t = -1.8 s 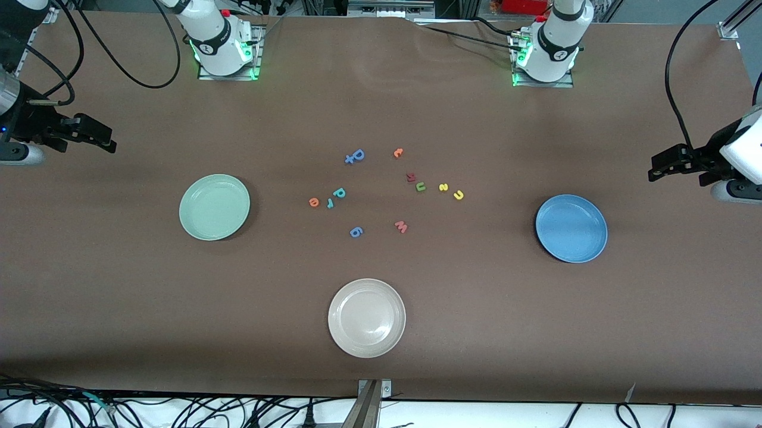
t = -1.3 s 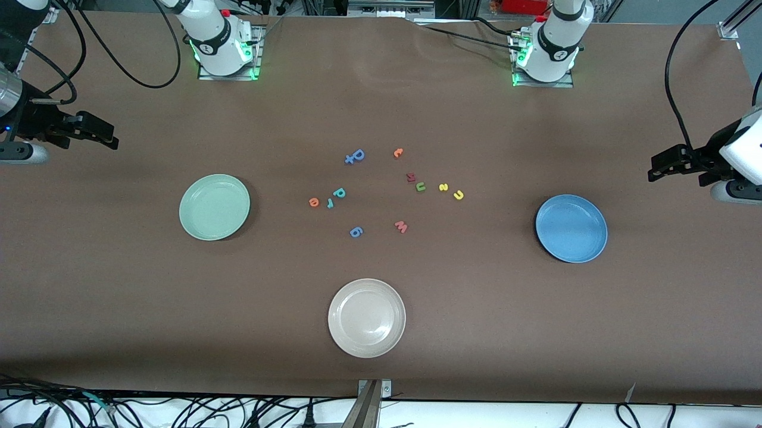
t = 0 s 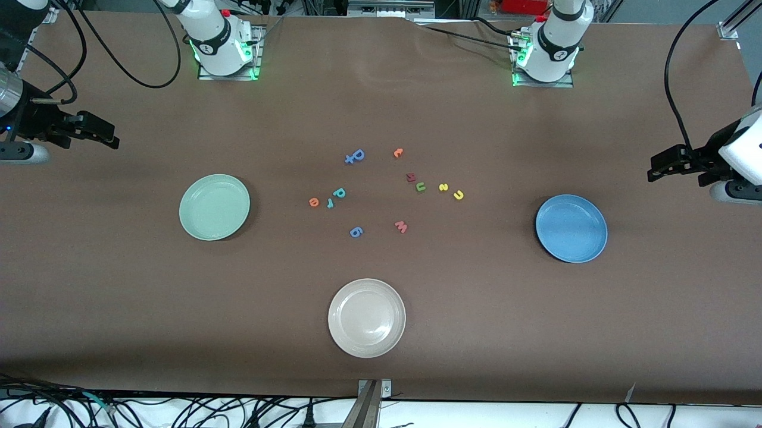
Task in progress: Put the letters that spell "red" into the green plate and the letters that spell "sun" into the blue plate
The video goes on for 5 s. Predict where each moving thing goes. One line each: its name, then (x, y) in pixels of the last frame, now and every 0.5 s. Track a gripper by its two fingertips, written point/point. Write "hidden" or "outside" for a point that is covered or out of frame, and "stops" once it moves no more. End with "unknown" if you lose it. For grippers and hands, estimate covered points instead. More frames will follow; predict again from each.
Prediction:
robot's left gripper: (651, 176)/(698, 181) (650, 177)/(697, 181) (650, 177)/(697, 181) (650, 177)/(697, 181) (649, 177)/(696, 182) (627, 183)/(669, 189) (540, 189)/(579, 184) (468, 201)/(499, 188) (446, 204)/(471, 189) (441, 199)/(465, 183) (448, 203)/(470, 186)
robot's right gripper: (71, 144)/(116, 145) (76, 145)/(120, 145) (96, 146)/(140, 143) (105, 150)/(147, 148) (106, 151)/(148, 149) (108, 154)/(151, 152) (162, 164)/(204, 163) (240, 184)/(277, 192) (276, 196)/(307, 203) (282, 198)/(311, 204) (296, 194)/(321, 199)

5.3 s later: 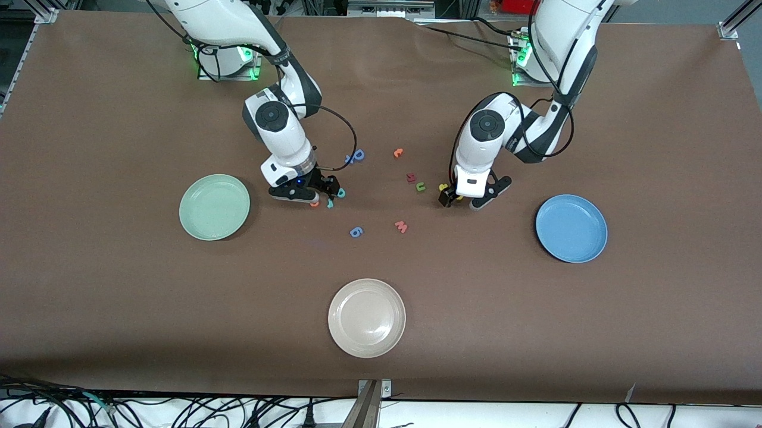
orange letter e: (314, 202) (314, 202) (314, 202) (314, 202) (314, 202) hidden hidden hidden hidden (235, 210) (235, 210)
yellow letter u: (458, 195) hidden hidden hidden hidden hidden (561, 238) stops
robot's left gripper: (447, 203)/(469, 187) (449, 203)/(464, 192) (452, 201)/(458, 196) (480, 211)/(488, 206) (542, 224)/(552, 223) (558, 232)/(573, 233) (527, 228)/(559, 229) (464, 205)/(494, 204) (438, 187)/(467, 182) (436, 188)/(464, 182) (438, 187)/(456, 183)
robot's right gripper: (306, 195)/(331, 198) (303, 200)/(326, 201) (302, 204)/(324, 204) (307, 206)/(321, 206) (309, 207)/(319, 206) (301, 207)/(312, 207) (242, 216)/(253, 216) (219, 207)/(237, 206) (231, 202)/(263, 204) (294, 197)/(319, 203) (319, 207)/(339, 211)

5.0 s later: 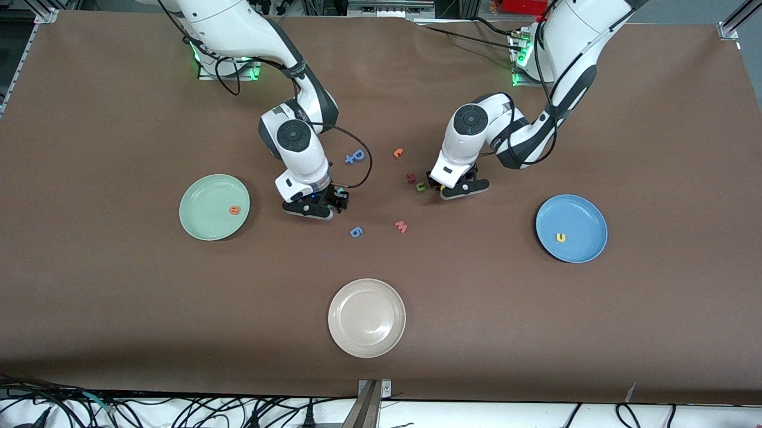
robot's left gripper: (437, 187)/(457, 183) (442, 190)/(450, 188) (472, 213)/(480, 211) (528, 221)/(538, 221) (561, 223)/(575, 224) (524, 222)/(555, 218) (456, 215)/(483, 199) (421, 204)/(442, 184) (418, 201)/(436, 180) (416, 198)/(433, 177) (410, 193)/(427, 173)
robot's right gripper: (318, 207)/(338, 211) (322, 207)/(337, 210) (327, 205)/(332, 206) (279, 207)/(284, 208) (217, 205)/(223, 205) (198, 199)/(219, 198) (243, 189)/(275, 194) (310, 181)/(334, 198) (330, 185)/(348, 201) (334, 188)/(347, 201) (337, 194)/(343, 200)

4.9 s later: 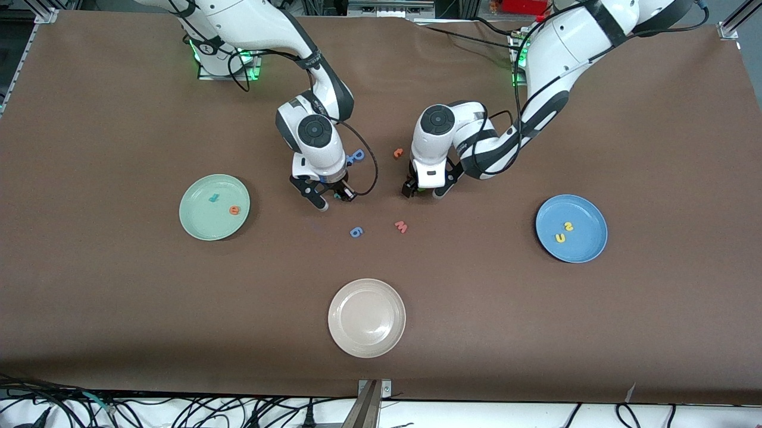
robot's right gripper: (338, 193)/(344, 198) (312, 200)/(319, 205) (250, 198)/(259, 202) (194, 191)/(204, 193) (190, 190)/(208, 193) (182, 195)/(215, 201) (162, 186)/(200, 191) (115, 149)/(160, 153) (117, 168)/(162, 169) (77, 151)/(122, 154) (73, 134)/(118, 137)

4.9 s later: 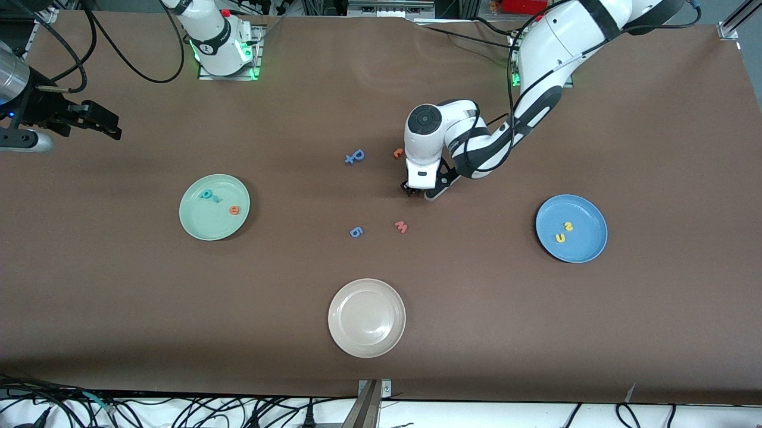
robot's left gripper: (416, 190)/(425, 182) (417, 189)/(425, 183) (418, 190)/(426, 183) (423, 195)/(430, 188) (425, 202)/(431, 196) (444, 216)/(450, 210) (515, 240)/(523, 235) (567, 235)/(579, 232) (579, 235)/(613, 226) (633, 220)/(673, 217) (658, 183)/(699, 185)

